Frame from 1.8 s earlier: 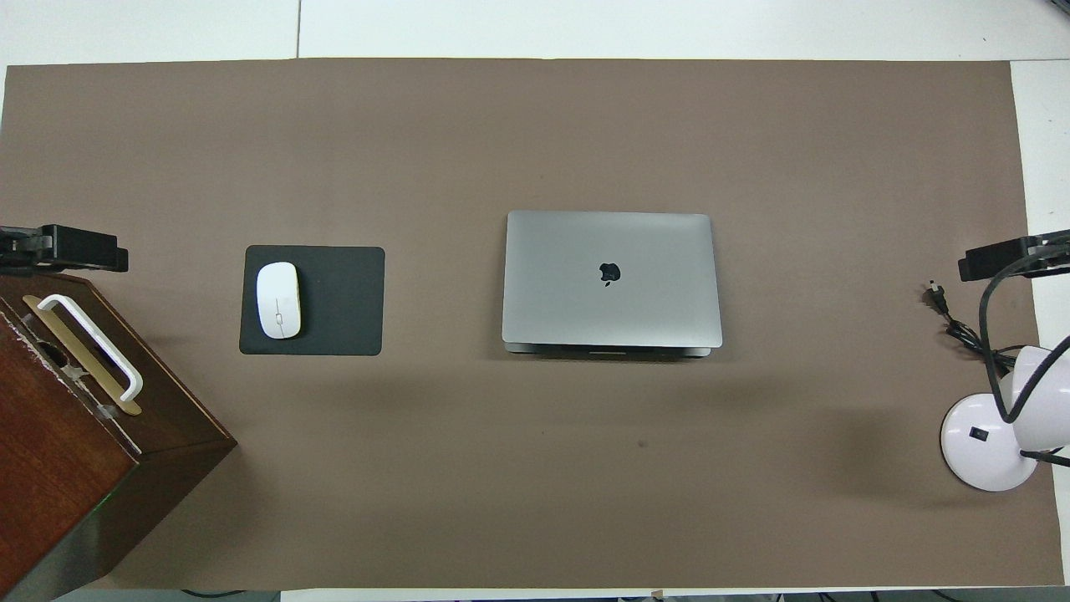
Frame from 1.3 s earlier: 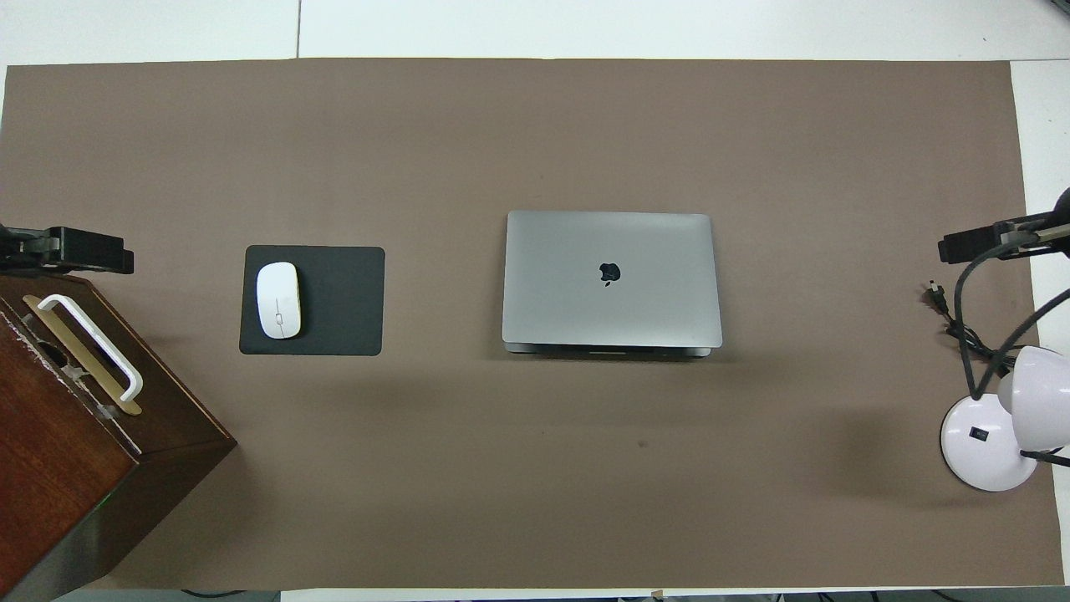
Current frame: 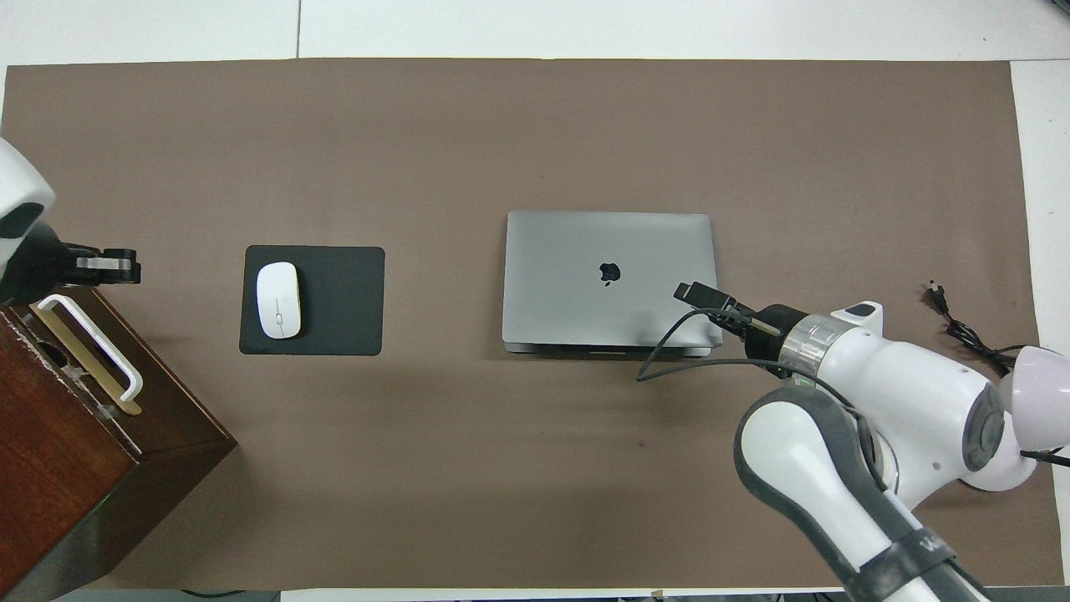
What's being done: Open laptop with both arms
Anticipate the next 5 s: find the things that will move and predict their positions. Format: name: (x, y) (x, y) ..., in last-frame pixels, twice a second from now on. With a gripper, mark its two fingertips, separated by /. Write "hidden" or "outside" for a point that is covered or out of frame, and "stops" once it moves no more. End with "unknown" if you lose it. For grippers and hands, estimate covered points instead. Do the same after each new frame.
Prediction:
robot's left gripper: (130, 271)/(130, 271) (230, 304)/(230, 304) (312, 319)/(312, 319) (401, 332)/(401, 331) (465, 347)/(465, 347) (496, 360)/(495, 360) (510, 349)/(510, 349) (516, 341)/(516, 341) stops
robot's right gripper: (718, 317)/(678, 291) (721, 364)/(687, 331) (692, 385)/(668, 340) (673, 388)/(653, 340) (661, 374)/(640, 327) (661, 357)/(641, 309) (664, 357)/(643, 309) (666, 344)/(646, 296) (658, 323)/(639, 274) (642, 286)/(619, 238) (633, 239)/(607, 191)

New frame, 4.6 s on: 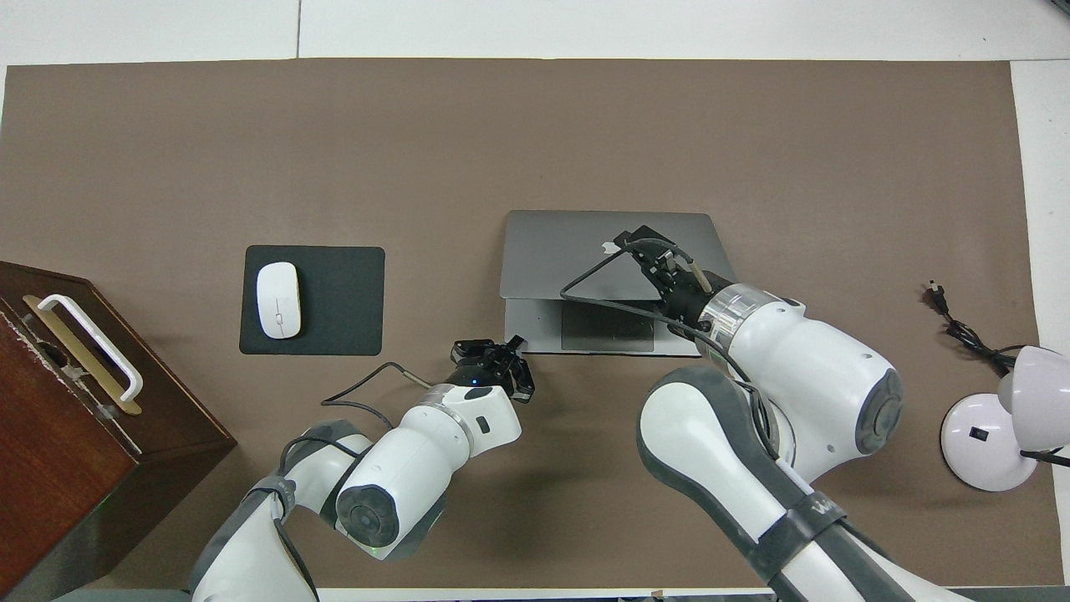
silver laptop: (614, 283) (611, 281) (613, 259) stops
robot's left gripper: (518, 338)/(518, 338) (518, 338)/(518, 338) (518, 338)/(518, 338) (518, 338)/(518, 338) (518, 338)/(518, 337) (511, 323)/(510, 323) (489, 316)/(488, 316) (423, 316)/(423, 316) (310, 312)/(309, 312) (193, 309)/(164, 300) (143, 300)/(54, 290)
robot's right gripper: (640, 279)/(616, 231) (634, 231)/(607, 183) (640, 170)/(616, 117) (636, 158)/(613, 104) (563, 188)/(535, 131) (611, 120)/(558, 77) (759, 117)/(692, 106) (912, 206)/(829, 206) (1018, 292)/(925, 283) (1023, 270)/(931, 258) (1040, 269)/(947, 255)

